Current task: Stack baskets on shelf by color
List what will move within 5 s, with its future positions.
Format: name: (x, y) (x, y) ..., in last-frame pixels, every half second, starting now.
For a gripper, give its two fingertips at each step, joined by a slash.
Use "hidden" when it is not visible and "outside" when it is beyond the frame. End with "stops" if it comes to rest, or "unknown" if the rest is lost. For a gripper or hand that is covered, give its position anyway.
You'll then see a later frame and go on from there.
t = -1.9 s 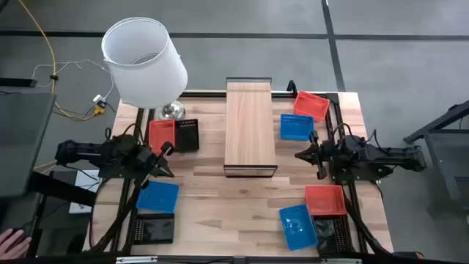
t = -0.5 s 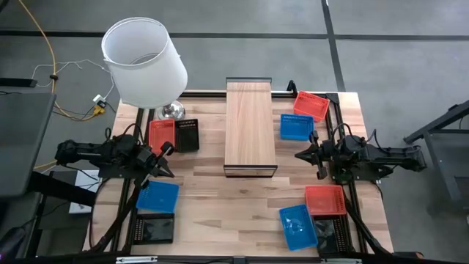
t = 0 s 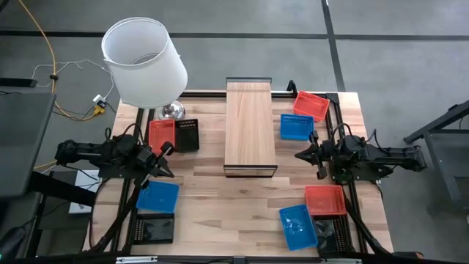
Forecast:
robot's right gripper: (295, 156)/(295, 156) (295, 156)/(295, 156) (295, 156)/(295, 156) (295, 156)/(295, 156) (295, 156)/(295, 156) (295, 156)/(295, 156) (295, 156)/(295, 156) (298, 143)/(298, 143) (309, 105)/(309, 105) (321, 102)/(325, 102) (321, 109)/(330, 111)

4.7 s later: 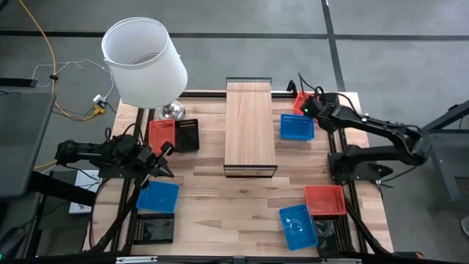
red plastic basket: (311, 106) (311, 106) (311, 105) (308, 102) (302, 94) (295, 87) (267, 90) (252, 93) stops
robot's right gripper: (322, 105)/(330, 106) (320, 112)/(329, 113) (322, 115)/(330, 117) (325, 114)/(326, 114) (327, 107)/(327, 107) (316, 93)/(316, 93) (280, 95)/(280, 95) (265, 93)/(265, 93) (268, 94)/(268, 94) (267, 93)/(269, 93) (269, 90)/(277, 88)

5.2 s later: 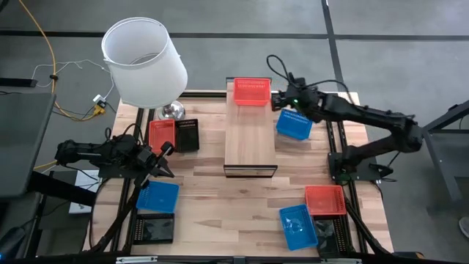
red plastic basket: (325, 200) (325, 200) (325, 200) (325, 200) (325, 200) (325, 200) (320, 196) (309, 193) stops
robot's right gripper: (279, 93)/(288, 90) (300, 141)/(307, 136) (309, 179)/(317, 175) (306, 197)/(316, 194) (313, 193)/(323, 190) (312, 197)/(321, 194) (300, 194)/(308, 191) (294, 183)/(303, 179) (318, 188)/(328, 185) (320, 186)/(329, 184) (321, 185)/(326, 183)

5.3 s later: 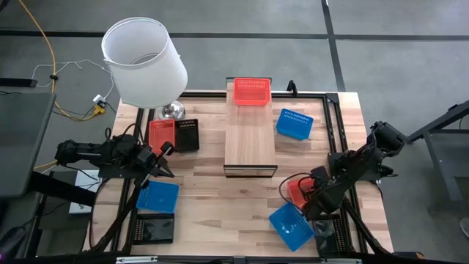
red plastic basket: (306, 192) (302, 190) (296, 190) (290, 190) (280, 157) (266, 103) (255, 97) (272, 100) (288, 102) (301, 103) (311, 108)
robot's right gripper: (324, 183)/(324, 183) (318, 180)/(318, 179) (311, 175)/(311, 175) (310, 178)/(310, 178) (294, 144)/(294, 144) (283, 90)/(283, 90) (262, 80)/(262, 80) (261, 74)/(261, 74) (260, 65)/(260, 65) (268, 71)/(268, 71) (307, 93)/(311, 92)

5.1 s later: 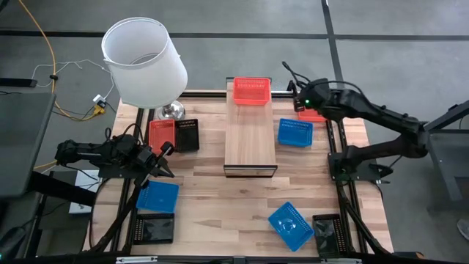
red plastic basket: (313, 109) (314, 109) (314, 109) (313, 109) (314, 106) (311, 97) (290, 85) (263, 83) (255, 83) (251, 86) (251, 89)
robot's right gripper: (309, 96)/(316, 95) (319, 107)/(329, 108) (324, 112)/(334, 115) (324, 113)/(333, 116) (327, 115)/(327, 115) (328, 104)/(328, 104) (301, 93)/(301, 93) (267, 86)/(267, 86) (268, 88)/(268, 88) (267, 91)/(267, 91) (269, 94)/(269, 94)

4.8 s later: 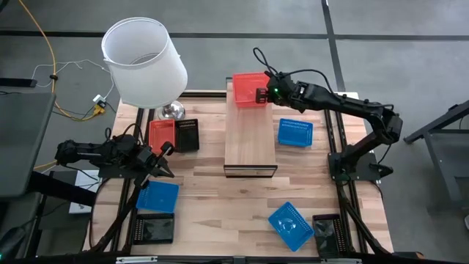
robot's right gripper: (268, 93)/(268, 93) (267, 94)/(269, 94) (278, 88)/(283, 86) (272, 126)/(274, 123) (256, 135)/(256, 135) (246, 130)/(246, 130) (241, 112)/(241, 112) (236, 104)/(236, 104) (251, 129)/(251, 129) (274, 137)/(274, 137) (283, 138)/(283, 138)

